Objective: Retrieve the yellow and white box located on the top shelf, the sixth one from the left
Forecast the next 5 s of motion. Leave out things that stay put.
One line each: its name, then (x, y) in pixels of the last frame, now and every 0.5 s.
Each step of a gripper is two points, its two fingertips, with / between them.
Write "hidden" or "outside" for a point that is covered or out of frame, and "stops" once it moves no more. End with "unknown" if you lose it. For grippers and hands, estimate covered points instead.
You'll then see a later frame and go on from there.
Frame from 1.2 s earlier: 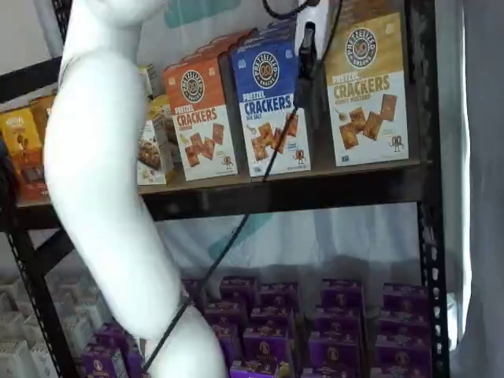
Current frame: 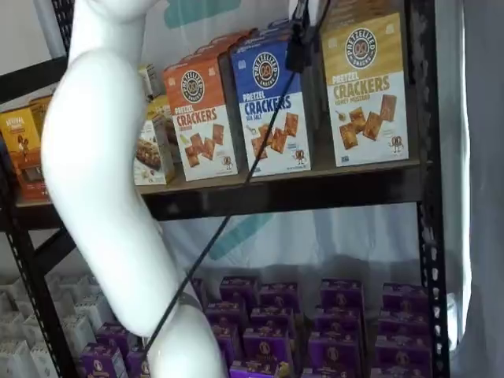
gripper: (295, 66)/(306, 38) (306, 43)/(317, 6) (321, 40)/(329, 4) (336, 42)/(341, 10) (345, 51)/(348, 21) (345, 55)/(347, 31) (345, 58)/(347, 37) (345, 58)/(347, 39) (347, 55)/(348, 40) (345, 55)/(346, 40) (340, 49)/(341, 33)

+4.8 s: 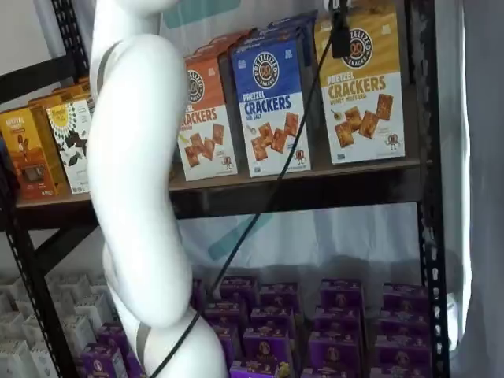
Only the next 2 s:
yellow and white pretzel crackers box: (361, 87) (352, 87) (339, 96) (311, 119) (284, 144)
gripper: (342, 50)/(343, 34) (330, 50)/(333, 34) (315, 59)/(318, 42) (287, 81)/(293, 65) (258, 105)/(266, 91)

